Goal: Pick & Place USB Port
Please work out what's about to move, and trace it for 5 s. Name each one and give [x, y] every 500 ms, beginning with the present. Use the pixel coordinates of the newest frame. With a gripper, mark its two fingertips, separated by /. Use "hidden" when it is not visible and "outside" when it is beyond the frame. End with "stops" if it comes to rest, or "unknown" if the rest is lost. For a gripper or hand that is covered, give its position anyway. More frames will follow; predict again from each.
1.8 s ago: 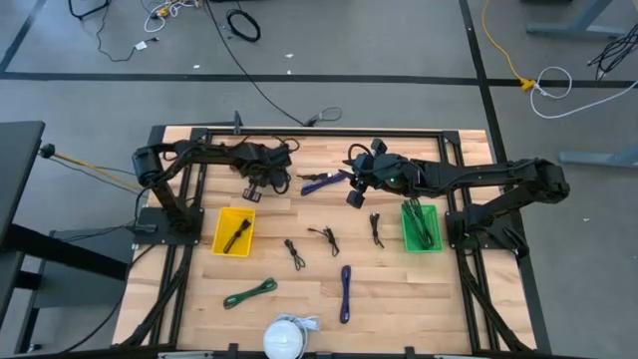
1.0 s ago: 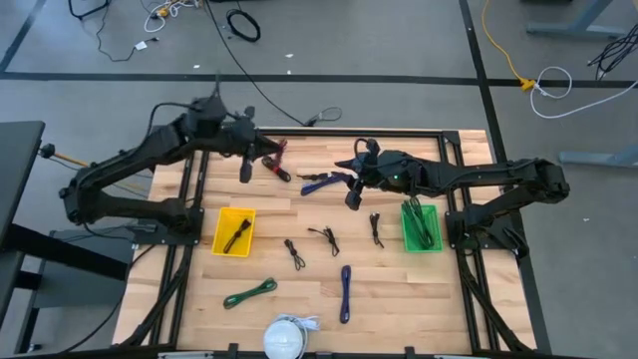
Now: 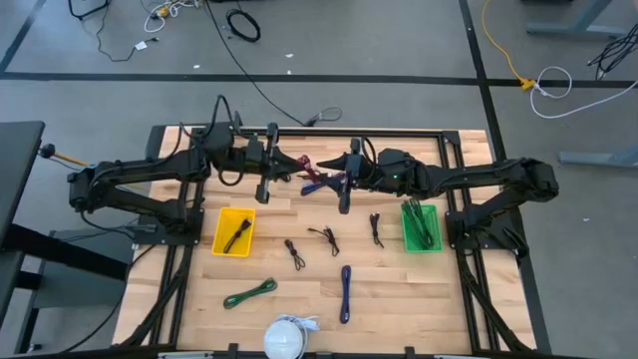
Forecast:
maroon coiled cable: [309, 170] [313, 170] [326, 165] [361, 177] [405, 203] [417, 213] [421, 216] [421, 218] [421, 221] [422, 221] hidden
robot's left gripper: [305, 165]/[305, 166] [314, 169]/[314, 170] [313, 166]/[312, 171] [283, 158]/[283, 164] [272, 158]/[273, 163] [272, 159]/[272, 164] [272, 160]/[272, 165] [272, 161]/[272, 166] [272, 161]/[272, 166] [268, 147]/[269, 152] [277, 163]/[275, 167]
robot's right gripper: [314, 178]/[317, 166] [313, 175]/[315, 165] [317, 168]/[318, 167] [362, 179]/[362, 179] [405, 206]/[406, 206] [418, 218]/[419, 218] [423, 220]/[424, 220] [425, 222]/[426, 221] [419, 221]/[431, 218] [402, 200]/[412, 196] [389, 197]/[397, 191]

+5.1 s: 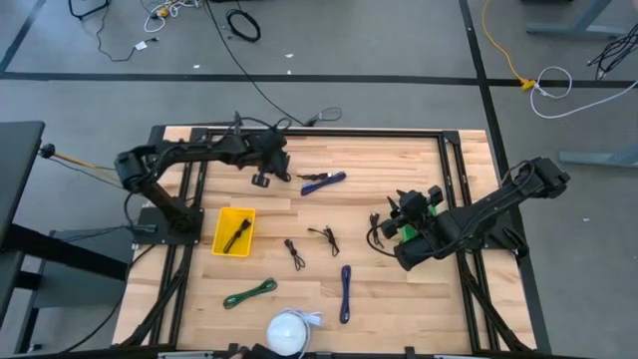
black cable with red strap: [276, 169] [276, 169] [276, 169] [278, 170] [277, 168] [276, 163] [248, 171] [237, 196] [237, 211] [240, 221] [244, 226]
robot's left gripper: [280, 158]/[278, 164] [278, 159]/[274, 169] [281, 168]/[277, 178] [283, 170]/[279, 180] [282, 174]/[281, 176] [282, 164]/[282, 167] [250, 171]/[252, 173] [241, 199]/[243, 201] [240, 215]/[242, 216] stops

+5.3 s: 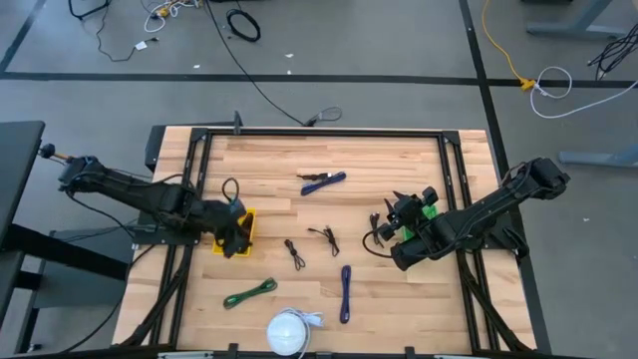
green coiled cable: [250, 293] [250, 293] [250, 293] [250, 293] [250, 290] [253, 269] [264, 226] [284, 195] [312, 189] [327, 191] [345, 192]
robot's left gripper: [250, 239]/[252, 246] [244, 271]/[246, 279] [239, 286]/[242, 294] [240, 291]/[243, 300] [244, 299]/[244, 300] [248, 278]/[248, 279] [254, 220]/[254, 221] [285, 196]/[286, 197] [314, 195]/[314, 195] [335, 197]/[335, 198] [340, 192]/[339, 201]
robot's right gripper: [385, 199]/[393, 193] [382, 200]/[391, 193] [382, 201]/[390, 194] [382, 201]/[390, 195] [382, 201]/[390, 195] [382, 202]/[389, 196] [376, 203]/[384, 196] [346, 208]/[352, 198] [332, 203]/[337, 191] [329, 199]/[334, 186] [333, 191]/[334, 189]

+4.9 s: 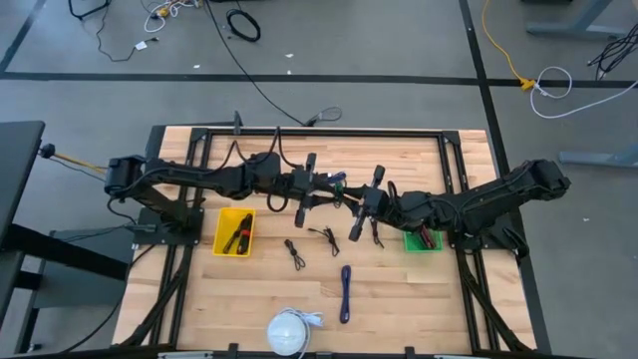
green coiled cable: [339, 192] [370, 191] [404, 203] [412, 216] [413, 220] stops
robot's left gripper: [340, 193]/[339, 200] [323, 179]/[322, 189] [299, 177]/[300, 186] [296, 177]/[296, 186] [296, 177]/[296, 186] [296, 177]/[296, 186] [297, 176]/[297, 185] [295, 173]/[296, 182] [293, 170]/[294, 178] stops
robot's right gripper: [332, 190]/[333, 189] [363, 189]/[364, 188] [399, 205]/[400, 204] [408, 217]/[409, 217] [408, 222]/[411, 220] [406, 219]/[414, 215] [402, 213]/[407, 209] [374, 199]/[378, 193] [348, 256]/[349, 249] [346, 286]/[350, 279] [346, 297]/[352, 289]

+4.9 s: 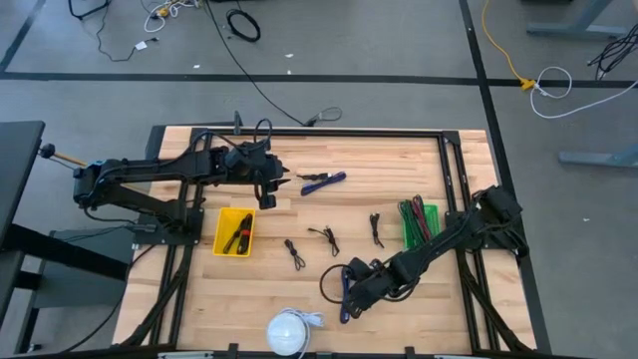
blue coiled cable: [345, 294] [345, 294] [358, 272] [401, 233] [420, 218] [425, 214] [422, 219] [424, 221] stops
robot's right gripper: [347, 297]/[353, 289] [345, 296]/[350, 290] [359, 275]/[359, 274] [403, 241]/[403, 241] [427, 223]/[427, 223] [431, 218]/[431, 218] [427, 222]/[427, 222] [423, 222]/[431, 220] [420, 208]/[425, 206] [383, 187]/[388, 182] [370, 211]/[374, 205]

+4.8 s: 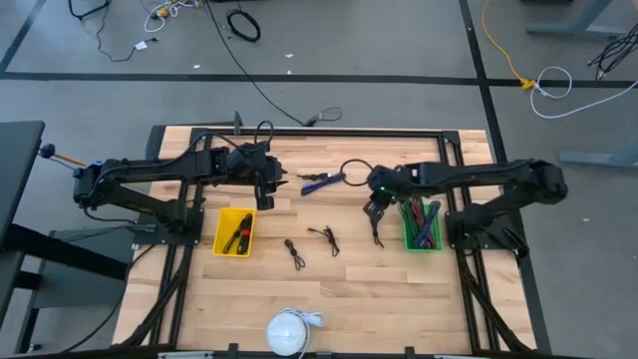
robot's right gripper: [370, 198]/[375, 193] [371, 220]/[376, 215] [372, 224]/[376, 219] [373, 225]/[376, 221] [371, 224]/[374, 221] [376, 225]/[380, 221] [376, 222]/[376, 222] [374, 227]/[375, 226] [372, 230]/[378, 223] [372, 233]/[379, 226] [374, 234]/[377, 231]

